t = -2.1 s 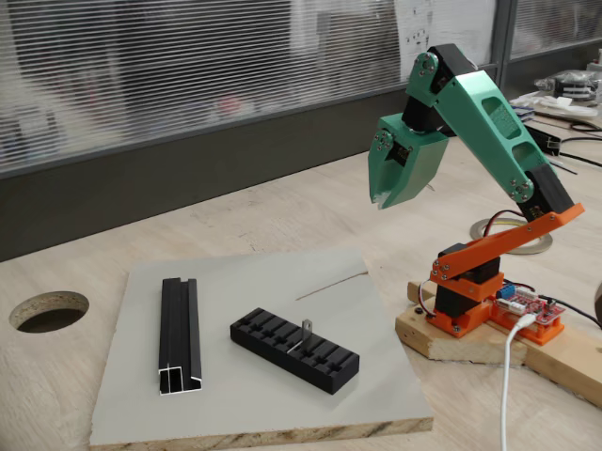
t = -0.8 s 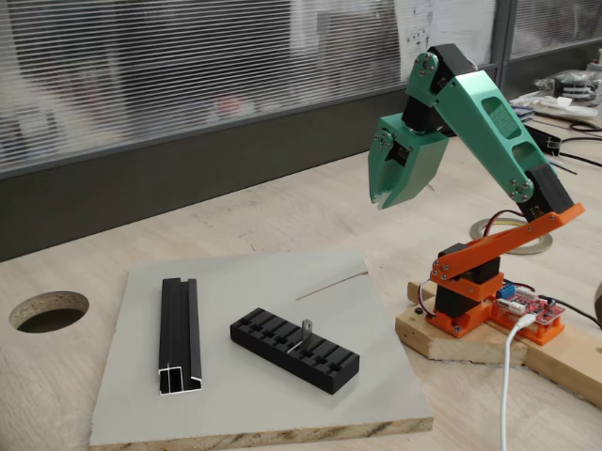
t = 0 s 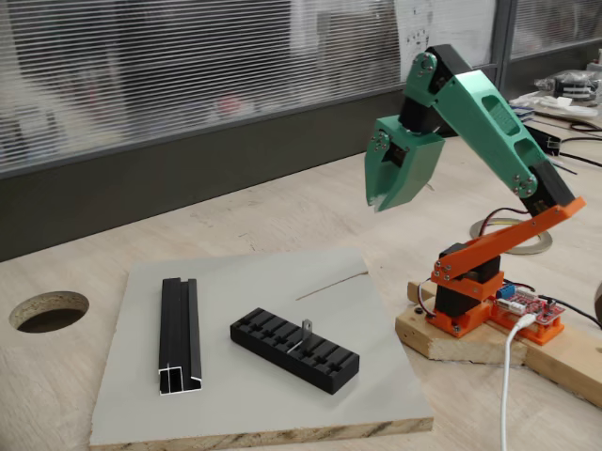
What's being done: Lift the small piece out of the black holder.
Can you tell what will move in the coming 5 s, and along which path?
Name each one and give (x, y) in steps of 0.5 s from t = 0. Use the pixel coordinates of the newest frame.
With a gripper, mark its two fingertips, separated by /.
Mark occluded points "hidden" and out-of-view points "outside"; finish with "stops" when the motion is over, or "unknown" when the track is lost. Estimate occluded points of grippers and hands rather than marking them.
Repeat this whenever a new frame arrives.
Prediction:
gripper: (406, 223)/(404, 221) (363, 267)/(360, 266) (334, 294)/(332, 293) (335, 314)/(332, 312) (331, 321)/(318, 312) (320, 328)/(307, 318) (322, 331)/(309, 320) (317, 319)/(304, 308) (330, 311)/(318, 300) (350, 333)/(336, 323) (341, 342)/(327, 332)

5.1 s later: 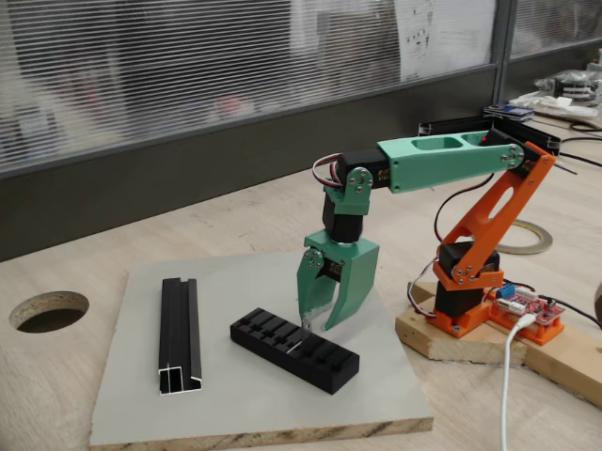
small metal angle bracket: (303, 339) (299, 341) (299, 341) (299, 341) (299, 341) (305, 345) (305, 342) (296, 304) (280, 251) (273, 232) (271, 225)
gripper: (341, 342)/(327, 332) (349, 352)/(335, 342) (340, 353)/(326, 343) (337, 353)/(323, 343) (328, 354)/(315, 343) (328, 353)/(319, 346) (328, 352)/(327, 351) (311, 318)/(310, 317) (293, 254)/(293, 253) (292, 245)/(292, 244) (292, 245)/(292, 244)

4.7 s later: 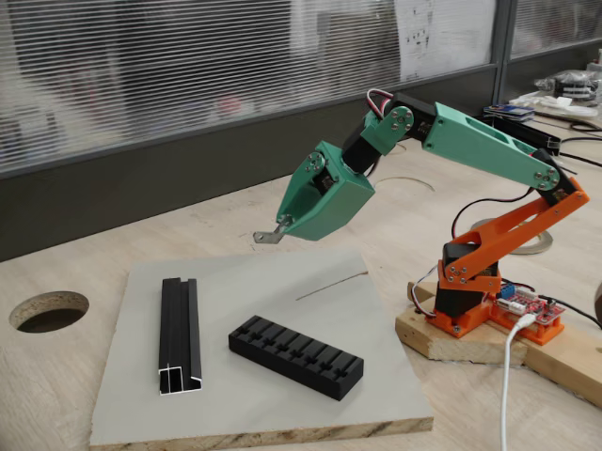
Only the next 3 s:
small metal angle bracket: (273, 232) (270, 221) (268, 209) (267, 196) (265, 184) (264, 179) (264, 179)
gripper: (292, 245)/(292, 244) (293, 242)/(293, 242) (286, 219)/(285, 218) (284, 215)/(284, 214) (280, 197)/(280, 196) stops

